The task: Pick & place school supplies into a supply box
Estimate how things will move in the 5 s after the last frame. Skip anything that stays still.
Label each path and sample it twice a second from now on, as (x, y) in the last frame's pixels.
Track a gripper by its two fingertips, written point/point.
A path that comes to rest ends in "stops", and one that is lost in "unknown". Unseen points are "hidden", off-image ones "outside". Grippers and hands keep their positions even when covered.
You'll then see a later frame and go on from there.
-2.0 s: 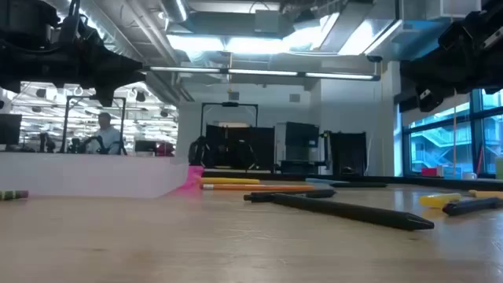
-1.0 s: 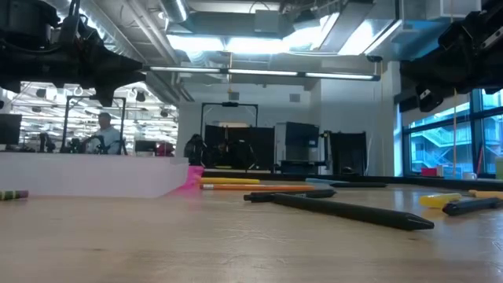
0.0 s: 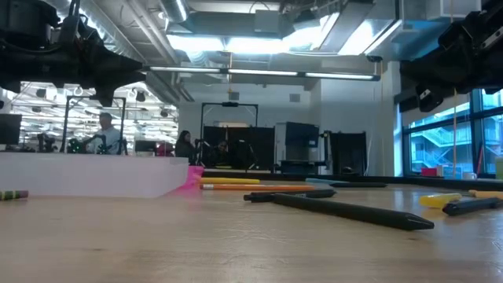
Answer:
robot's left gripper: (147, 79)/(144, 69) (147, 79)/(144, 69) (147, 79)/(144, 69) (147, 79)/(144, 70) (147, 79)/(144, 69) (146, 80)/(144, 69) (147, 56)/(145, 45) (151, 36)/(144, 22) (131, 48)/(125, 29) outside outside
robot's right gripper: (403, 68)/(401, 71) (397, 64)/(395, 67) (390, 64)/(389, 66) (387, 74)/(387, 75) (387, 75)/(387, 76) (387, 80)/(388, 81) (387, 81)/(388, 82) (389, 84)/(389, 85) stops

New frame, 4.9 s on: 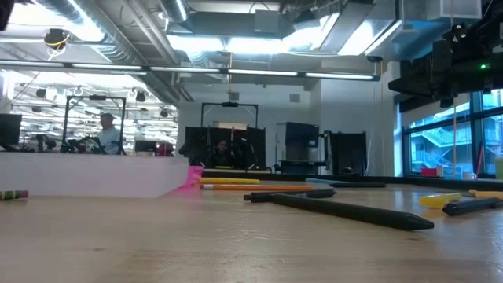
yellow wooden pencil with pink eraser: (11, 195) (11, 195) (11, 195) (11, 195) (11, 195) (12, 197) (12, 200) (16, 191) (28, 162) (64, 122) (89, 120)
robot's left gripper: outside outside outside outside outside outside outside outside outside (82, 103)/(82, 103) (127, 126)/(126, 126)

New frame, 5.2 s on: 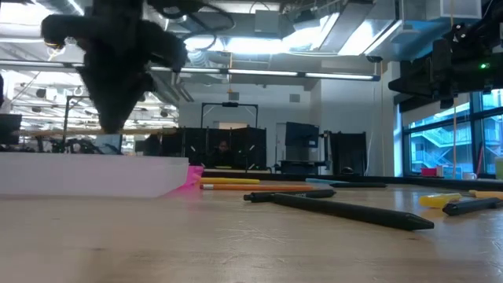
yellow wooden pencil with pink eraser: (92, 132) (97, 152) hidden hidden hidden hidden hidden hidden hidden hidden hidden
yellow pen: (229, 181) (229, 181) (229, 181) (229, 181) (229, 181) (229, 181) (229, 181) (229, 181) (229, 181) (230, 181) (229, 117)
robot's left gripper: (113, 134)/(113, 134) (118, 156)/(118, 156) (117, 162)/(116, 161) (118, 174)/(117, 174) (139, 144)/(136, 142) (223, 117)/(227, 110) (226, 151)/(231, 148) (223, 174)/(227, 174) (221, 187)/(222, 188) (224, 182)/(224, 183) (244, 119)/(244, 118)

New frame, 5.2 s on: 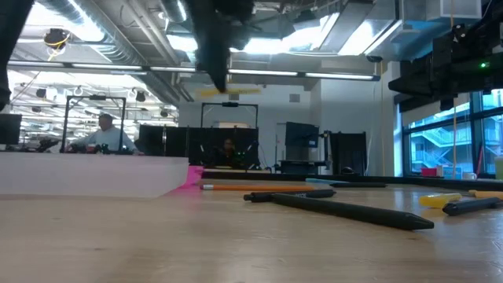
yellow pen: (229, 92) (163, 116) (97, 141) hidden hidden hidden hidden hidden hidden hidden hidden
robot's left gripper: (220, 92)/(221, 91) (149, 70)/(149, 69) (97, 145)/(97, 144) (83, 171)/(83, 171) (83, 171)/(81, 171) (124, 136)/(122, 131) (232, 110)/(235, 103) (248, 136)/(251, 130) (248, 136)/(251, 129) (230, 143)/(233, 139) (210, 176)/(212, 176)

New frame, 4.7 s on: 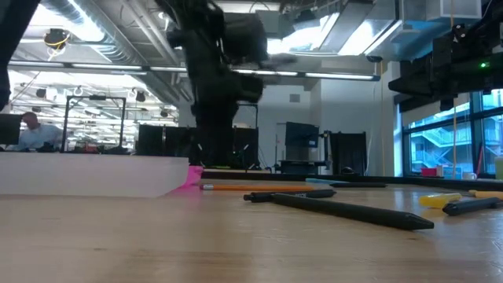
orange pencil: (259, 187) (259, 187) (259, 187) (259, 187) (259, 187) (259, 187) (261, 163) (214, 110) (131, 142) hidden hidden
robot's left gripper: (224, 162)/(227, 160) (209, 177)/(210, 177) (211, 177)/(211, 178) (217, 190)/(217, 193) (213, 197)/(212, 198) (221, 189)/(221, 189) (217, 156)/(217, 156) (167, 107)/(167, 107) (75, 139)/(75, 138) (33, 169)/(32, 169) (37, 170)/(30, 169)

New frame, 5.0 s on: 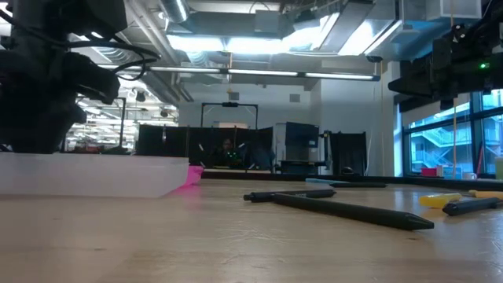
robot's left gripper: (37, 170)/(30, 169) (117, 107)/(111, 97) (229, 10)/outside (280, 24)/(280, 14) (314, 44)/(317, 34) (310, 52)/(318, 34) (299, 71)/(312, 52) (288, 120)/(303, 111) (293, 144)/(308, 138) (293, 145)/(308, 138) (296, 143)/(312, 136)
robot's right gripper: (389, 86)/(389, 87) (389, 86)/(389, 87) (389, 86)/(389, 87) (389, 86)/(389, 87) (389, 86)/(389, 87) (389, 86)/(389, 87) (387, 77)/(387, 79) (390, 71)/(389, 74) (403, 72)/(400, 74) stops

